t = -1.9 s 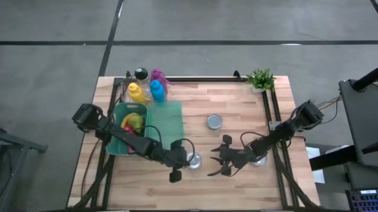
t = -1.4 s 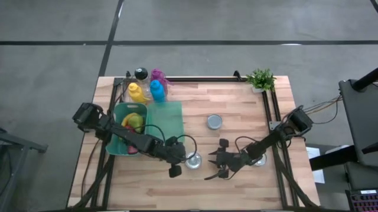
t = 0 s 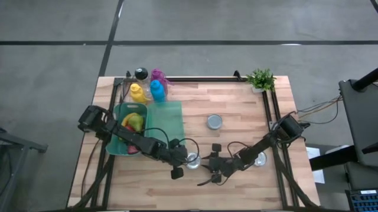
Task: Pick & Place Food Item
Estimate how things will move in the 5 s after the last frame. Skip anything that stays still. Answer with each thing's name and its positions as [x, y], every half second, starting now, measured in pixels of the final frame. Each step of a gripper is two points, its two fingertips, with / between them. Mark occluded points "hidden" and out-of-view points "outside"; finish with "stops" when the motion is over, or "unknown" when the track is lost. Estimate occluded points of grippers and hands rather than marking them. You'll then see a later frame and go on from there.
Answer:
green-labeled tin can: [193, 161] [192, 161] [190, 161] [189, 162] [187, 164] [183, 165] stops
robot's right gripper: [201, 164]/[201, 159] [200, 164]/[201, 158] [198, 165]/[198, 159] [196, 165]/[197, 159] [194, 167]/[194, 160] [190, 168]/[190, 162] [190, 167]/[190, 161] [192, 166]/[192, 160] [200, 160]/[200, 154] [214, 149]/[215, 144] [219, 147]/[220, 141]

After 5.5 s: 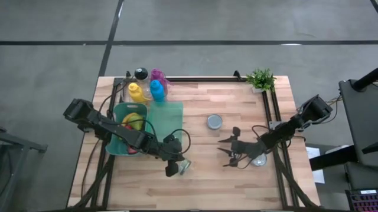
robot's left gripper: [184, 159]/[184, 160] [183, 162]/[183, 162] [183, 162]/[183, 162] [183, 162]/[183, 162] [183, 162]/[183, 162] [183, 160]/[183, 160] [179, 156]/[179, 156] [180, 151]/[180, 151] [179, 154]/[185, 159] [180, 159]/[189, 167] [179, 163]/[188, 171]
robot's right gripper: [217, 148]/[218, 142] [209, 151]/[210, 144] [208, 160]/[207, 154] stops

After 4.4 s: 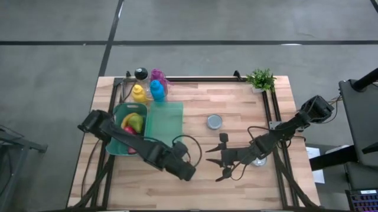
robot's left gripper: [181, 158]/[190, 166] [179, 163]/[188, 170] [179, 163]/[188, 170] [180, 164]/[187, 170] [182, 164]/[186, 167] [181, 162]/[185, 165] [171, 145]/[175, 149] [171, 128]/[175, 132] [171, 124]/[175, 128] [169, 129]/[173, 132] [172, 129]/[176, 133]

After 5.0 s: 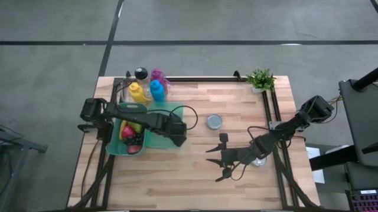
robot's left gripper: [172, 129]/[176, 133] [172, 131]/[175, 134] [172, 130]/[178, 135] [172, 124]/[180, 131] [176, 122]/[183, 131] [182, 120]/[188, 130] [188, 116]/[192, 128] stops
robot's right gripper: [206, 159]/[206, 152] [206, 159]/[206, 152] [206, 159]/[206, 152] [206, 159]/[206, 152] [206, 159]/[206, 152] [206, 159]/[206, 152] [206, 159]/[206, 152] [206, 158]/[205, 151] [206, 158]/[205, 151] [205, 157]/[205, 150] [206, 150]/[207, 144]

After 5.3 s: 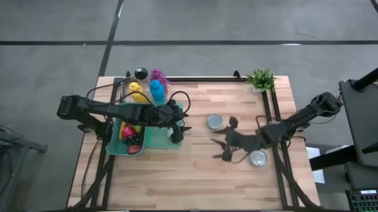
robot's left gripper: [189, 116]/[192, 127] [192, 122]/[194, 133] [196, 122]/[199, 133] [201, 121]/[204, 132] [199, 112]/[203, 121] [202, 118]/[206, 126] [203, 115]/[207, 123] [205, 114]/[208, 123] [205, 114]/[208, 123] [204, 113]/[208, 121] [203, 112]/[207, 120]
robot's right gripper: [210, 139]/[212, 133] [216, 126]/[219, 121] [217, 124]/[220, 119] [218, 121]/[221, 117] [218, 122]/[221, 117] [218, 122]/[221, 117] [225, 122]/[227, 118] [227, 121]/[229, 117] [226, 122]/[229, 118] [224, 121]/[228, 118] [221, 121]/[224, 118]

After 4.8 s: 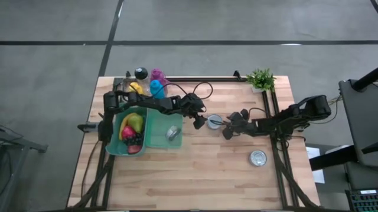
blue-labeled tin can: [214, 122] [209, 123] [204, 124] [204, 124] [204, 125] [204, 125] [204, 125] [204, 125] [204, 125] [202, 123] [200, 122]
robot's left gripper: [203, 112]/[207, 120] [201, 113]/[205, 121] [199, 114]/[203, 122] [200, 116]/[204, 124] [202, 118]/[205, 125] [198, 117]/[201, 125] [195, 117]/[199, 125] stops
robot's right gripper: [223, 121]/[226, 118] [215, 124]/[218, 120] [212, 124]/[215, 120] [214, 124]/[217, 121] [218, 122]/[221, 119] [217, 124]/[220, 121] [214, 128]/[217, 124] [212, 128]/[215, 124] [211, 129]/[214, 125] [207, 127]/[210, 123] [205, 129]/[207, 124]

